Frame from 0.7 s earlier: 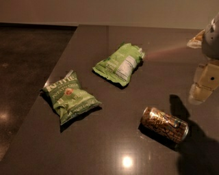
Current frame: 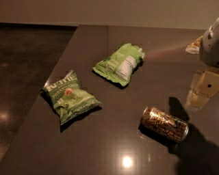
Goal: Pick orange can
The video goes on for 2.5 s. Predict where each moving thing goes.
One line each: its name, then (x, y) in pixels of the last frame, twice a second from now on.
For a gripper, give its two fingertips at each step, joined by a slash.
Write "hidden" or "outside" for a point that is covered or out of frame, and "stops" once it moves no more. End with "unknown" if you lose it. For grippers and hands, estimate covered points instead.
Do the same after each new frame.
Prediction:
orange can: (164, 125) (164, 125) (164, 125) (164, 125) (164, 125) (165, 118)
robot gripper: (191, 109)/(187, 51) (181, 124)/(176, 65) (171, 140)/(166, 79) (168, 148)/(163, 88) (166, 145)/(167, 102) (167, 134)/(169, 106)

